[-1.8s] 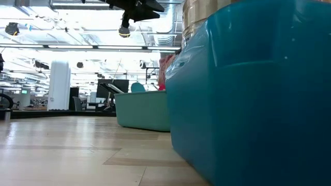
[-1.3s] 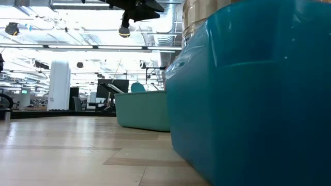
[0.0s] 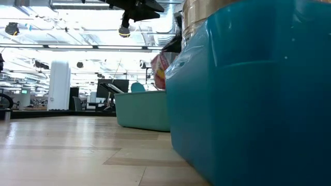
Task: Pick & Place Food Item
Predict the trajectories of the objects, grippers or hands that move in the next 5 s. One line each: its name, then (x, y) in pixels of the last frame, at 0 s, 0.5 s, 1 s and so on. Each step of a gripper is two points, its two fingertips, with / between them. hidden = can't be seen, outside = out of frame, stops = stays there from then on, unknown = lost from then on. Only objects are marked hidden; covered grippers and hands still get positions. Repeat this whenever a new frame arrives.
red snack bag: (163, 70) (160, 77) (158, 82) hidden hidden hidden hidden hidden hidden hidden hidden
robot's right gripper: (163, 53)/(163, 53) (156, 59)/(156, 59) (165, 72)/(165, 72) (181, 71)/(181, 71) (194, 79)/(194, 79) (206, 85)/(206, 85) (210, 86)/(211, 86) (210, 87)/(217, 88) (215, 88)/(220, 88) (211, 71)/(215, 72) (243, 55)/(243, 55)

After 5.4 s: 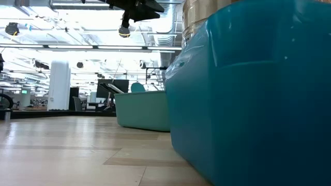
robot's right gripper: (255, 24)/(255, 24) (279, 2)/(279, 2) (326, 14)/(326, 15) outside outside outside outside outside outside outside outside

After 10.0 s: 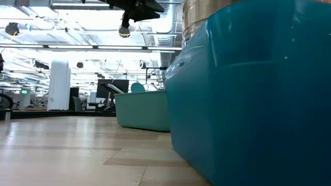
robot's left gripper: (160, 16)/(163, 11) (160, 16)/(163, 11) (160, 16)/(163, 11) (161, 7)/(165, 2) (171, 0)/outside (179, 6)/outside (184, 6)/outside (189, 7)/outside (189, 0)/outside outside outside
robot's right gripper: outside outside (219, 9)/(219, 9) (214, 7)/(214, 7) outside outside outside outside outside outside outside

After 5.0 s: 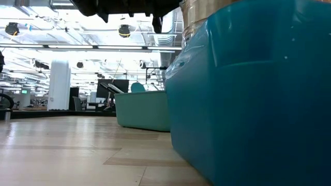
yellow and white candy bag: (191, 13) (182, 23) (175, 41) (159, 57) (158, 70) (157, 78) (158, 81) (160, 89) stops
robot's left gripper: outside outside (178, 23)/(178, 23) (158, 39)/(158, 39) (157, 53)/(157, 53) (158, 60)/(158, 60) (158, 66)/(158, 66) (164, 75)/(165, 74) (167, 77)/(173, 74) (174, 73)/(184, 64) (169, 45)/(173, 42)
robot's right gripper: outside outside/(227, 8) (236, 16)/(236, 21) (235, 17)/(235, 21) stops

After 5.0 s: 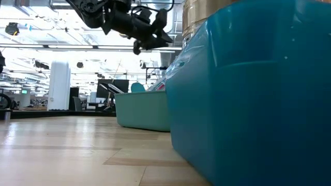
robot's left gripper: (169, 45)/(173, 42) (161, 63)/(161, 63) (164, 39)/(164, 39) (154, 10)/(154, 9) outside outside outside outside outside outside outside
robot's right gripper: (233, 16)/(233, 20) (231, 15)/(231, 19) (220, 10)/(220, 10) (206, 3)/(206, 3) outside outside outside outside outside outside outside

